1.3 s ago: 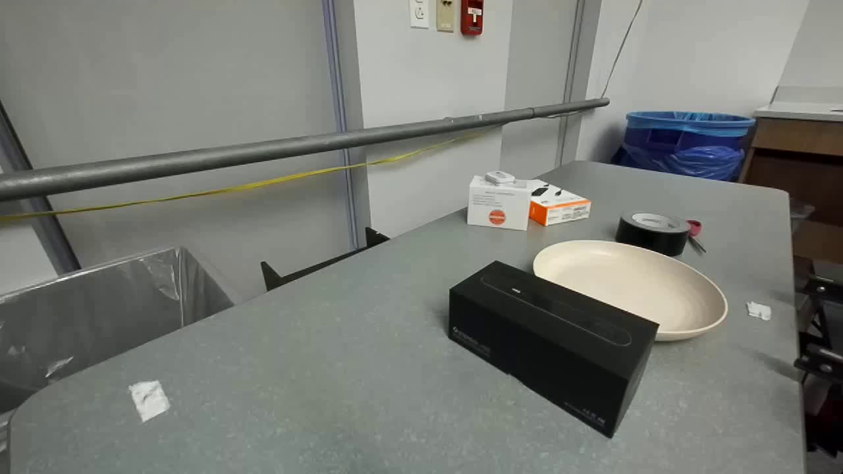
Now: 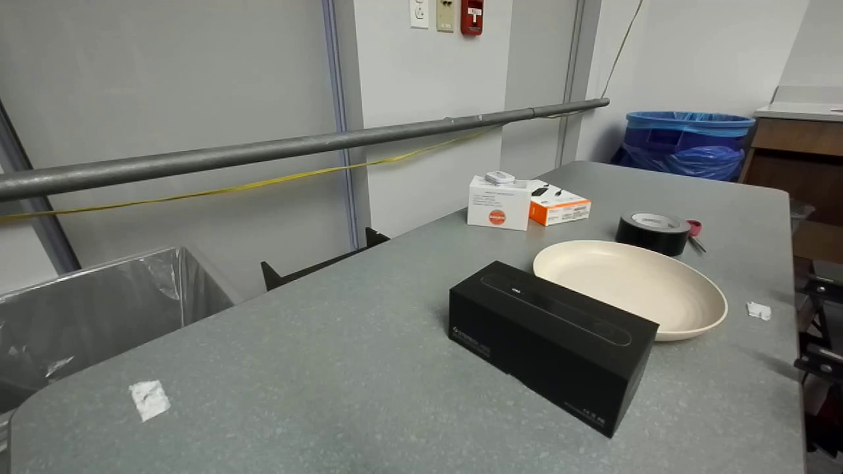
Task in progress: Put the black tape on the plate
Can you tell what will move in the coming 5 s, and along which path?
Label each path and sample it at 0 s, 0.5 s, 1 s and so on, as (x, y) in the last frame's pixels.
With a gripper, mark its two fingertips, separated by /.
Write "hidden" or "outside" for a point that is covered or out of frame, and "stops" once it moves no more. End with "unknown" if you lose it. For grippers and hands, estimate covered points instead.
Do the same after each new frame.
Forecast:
black tape roll: (652, 234) (652, 234) (652, 234) (652, 234) (652, 234) (652, 234) (652, 234) (647, 230) (633, 215) (620, 201) (622, 213)
gripper: outside (739, 34)/(721, 38) (730, 68)/(709, 75) (718, 92)/(696, 101) (689, 155)/(657, 168) (671, 187)/(633, 199) (655, 213)/(615, 223) (649, 225)/(610, 234) (627, 232)/(611, 235) (601, 206)/(590, 207) (596, 214)/(587, 217)

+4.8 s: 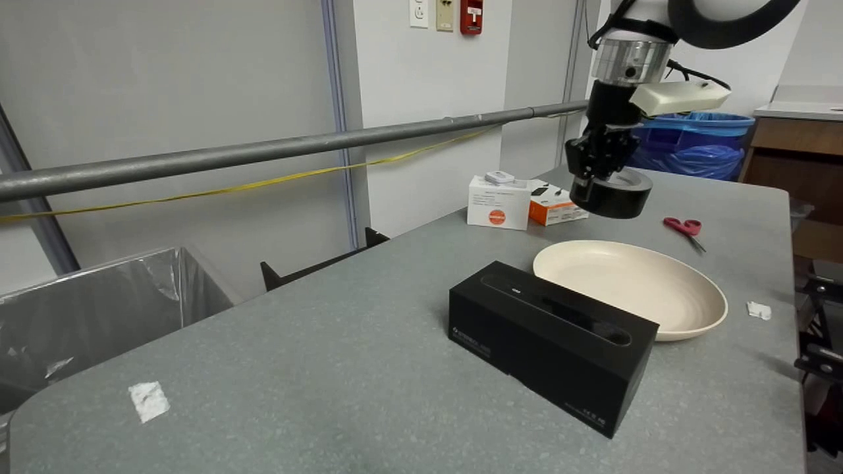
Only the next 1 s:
black tape roll: (611, 192) (637, 244) (645, 275)
gripper: (592, 196)/(581, 198) (621, 255)/(614, 261) (638, 286)/(634, 296)

